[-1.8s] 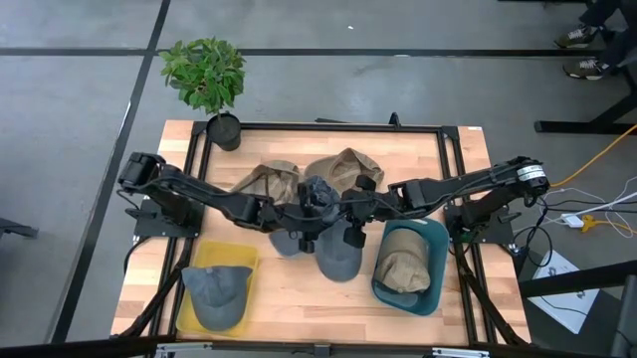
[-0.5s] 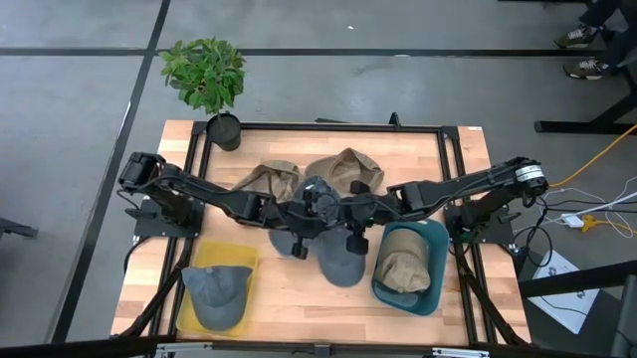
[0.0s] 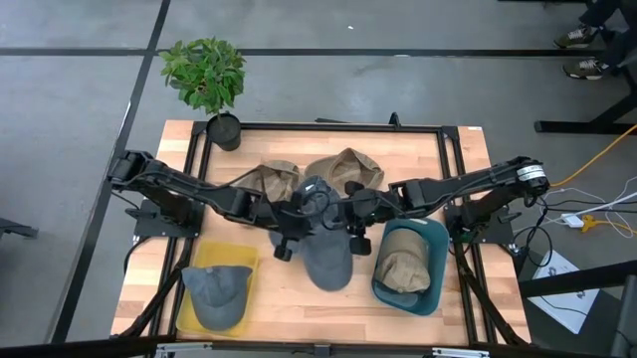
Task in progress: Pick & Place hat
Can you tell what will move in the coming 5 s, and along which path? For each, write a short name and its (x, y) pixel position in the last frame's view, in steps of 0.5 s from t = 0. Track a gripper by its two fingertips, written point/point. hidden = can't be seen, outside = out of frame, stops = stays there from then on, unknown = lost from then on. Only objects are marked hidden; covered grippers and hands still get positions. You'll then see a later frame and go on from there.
blue-grey cap: (325, 255) (318, 244) (316, 238) (315, 235) (321, 232) (322, 230) (317, 228) (314, 225) (311, 223) (308, 225) (287, 245)
robot's left gripper: (314, 233)/(314, 233) (311, 219)/(311, 220) (313, 217)/(313, 217) (316, 217)/(316, 218) (300, 208)/(300, 211) (305, 210)/(304, 219) (315, 207)/(315, 225) (311, 204)/(312, 223) (311, 216)/(311, 225) (309, 229)/(309, 230) (289, 240)/(288, 240)
robot's right gripper: (333, 227)/(333, 222) (335, 228)/(337, 214) (335, 225)/(338, 210) (334, 220)/(337, 211) (337, 225)/(337, 225) (327, 217)/(327, 216) (324, 215)/(325, 214) (320, 212)/(320, 212) (317, 211)/(317, 211) (321, 215)/(321, 210) (327, 228)/(328, 215)

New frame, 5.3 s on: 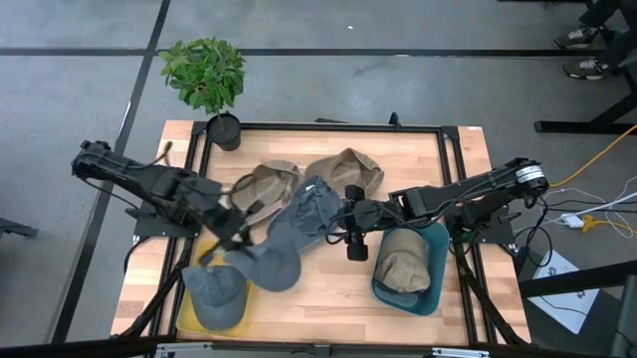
blue-grey cap: (265, 266) (225, 285) (216, 291) (208, 302) (213, 296) (212, 295) (215, 291) (218, 289) stops
robot's left gripper: (261, 259)/(260, 259) (219, 283)/(219, 283) (208, 290)/(207, 290) (200, 298)/(199, 298) (191, 303)/(190, 303) (189, 294)/(188, 294) (205, 287)/(204, 287) (210, 290)/(209, 290) (218, 275)/(216, 278) (217, 271)/(211, 280) (219, 252)/(210, 264)

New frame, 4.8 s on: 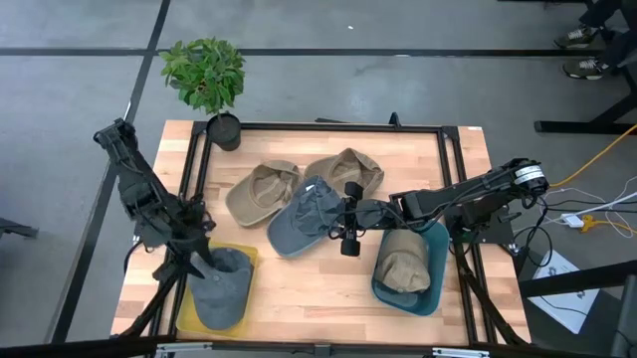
robot's left gripper: (214, 267)/(205, 278) (217, 262)/(208, 272) (224, 285)/(224, 285) (219, 271)/(219, 271) (215, 268)/(215, 268) (241, 253)/(241, 253) (269, 219)/(269, 219) (290, 208)/(290, 208) (299, 208)/(299, 208) (303, 185)/(303, 186) (302, 170)/(304, 178)
robot's right gripper: (324, 226)/(326, 213) (325, 226)/(326, 213) (325, 226)/(326, 213) (327, 226)/(328, 213) (330, 227)/(331, 214) (330, 227)/(331, 214) (332, 227)/(333, 215) (336, 210)/(340, 197) (353, 191)/(358, 180) stops

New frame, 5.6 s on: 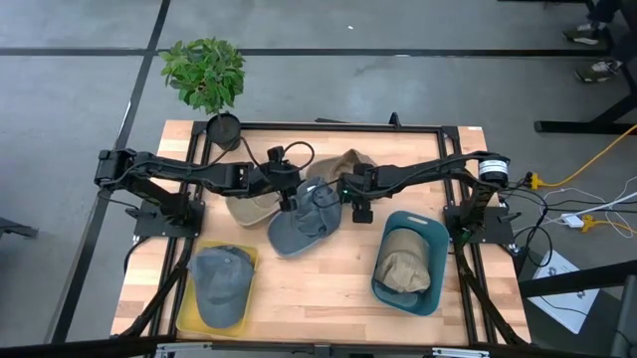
blue-grey cap: (305, 217) (305, 217) (305, 217) (306, 217) (307, 211) (308, 201) (308, 194) (307, 192) stops
tan cap: (345, 173) (344, 173) (343, 173) (345, 173) (343, 166) (339, 155) (337, 151) (339, 159) (340, 167) (341, 177) (340, 191)
robot's left gripper: (302, 170)/(304, 179) (302, 170)/(304, 179) (302, 170)/(304, 179) (302, 170)/(304, 180) (304, 173)/(306, 183) (311, 187)/(310, 196) (308, 193)/(308, 201) (303, 172)/(306, 179) (298, 164)/(302, 173) (302, 155)/(308, 174) (311, 171)/(311, 189)
robot's right gripper: (355, 201)/(355, 190) (349, 201)/(349, 190) (349, 204)/(350, 193) (352, 201)/(352, 198) (357, 195)/(357, 195) (346, 152)/(346, 152) (341, 145)/(342, 144) (341, 136)/(341, 136) (342, 164)/(342, 164) (344, 172)/(344, 171) (344, 180)/(344, 180)

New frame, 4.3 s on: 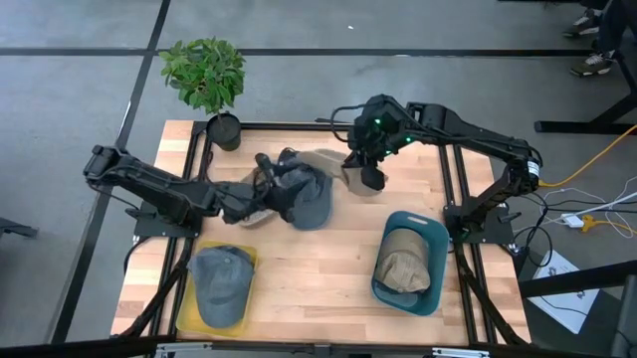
tan cap: (341, 172) (341, 186) (339, 190) (324, 222) (313, 226) (312, 193) (314, 164) (314, 150) (316, 159) (318, 167) (320, 176)
robot's left gripper: (302, 165)/(308, 180) (307, 161)/(311, 180) (311, 187)/(310, 196) (280, 242)/(279, 242) (264, 245)/(264, 246) (284, 202)/(284, 203) (284, 164)/(284, 165) (287, 161)/(287, 162) (287, 164)/(287, 165) (287, 167)/(287, 167) (283, 181)/(283, 182)
robot's right gripper: (344, 166)/(344, 166) (344, 178)/(344, 178) (343, 180)/(343, 179) (349, 187)/(346, 178) (347, 167)/(348, 152) (345, 172)/(345, 157) (347, 172)/(348, 156) (347, 167)/(352, 152) (340, 166)/(346, 152) (339, 167)/(340, 163) (352, 200)/(351, 198)

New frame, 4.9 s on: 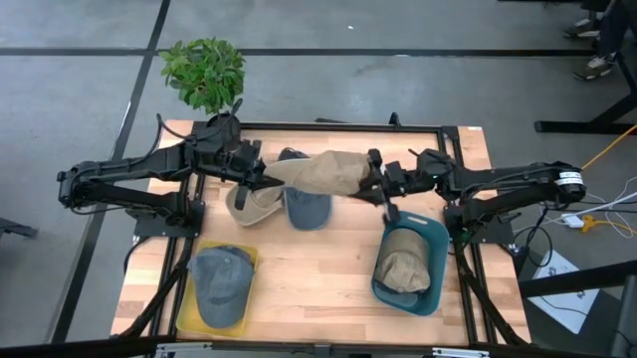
tan cap: (320, 174) (319, 186) (328, 200) (340, 211) (347, 215) (344, 225) (339, 236) (321, 234) (305, 215) (312, 184) (312, 179)
robot's left gripper: (284, 181)/(284, 182) (286, 179)/(284, 186) (286, 170)/(281, 188) (315, 196)/(309, 212) (333, 190)/(331, 207) (342, 198)/(338, 212) (341, 208)/(337, 217) (315, 231)/(315, 231) (313, 198)/(313, 199) (305, 166)/(305, 166) (297, 159)/(297, 159)
robot's right gripper: (347, 193)/(346, 191) (354, 209)/(353, 207) (358, 217)/(356, 215) (354, 214)/(353, 212) (353, 217)/(353, 215) (348, 229)/(347, 228) (350, 237)/(349, 235) (349, 231)/(348, 226) (345, 219)/(344, 207) (336, 196)/(339, 183) (332, 197)/(334, 183)

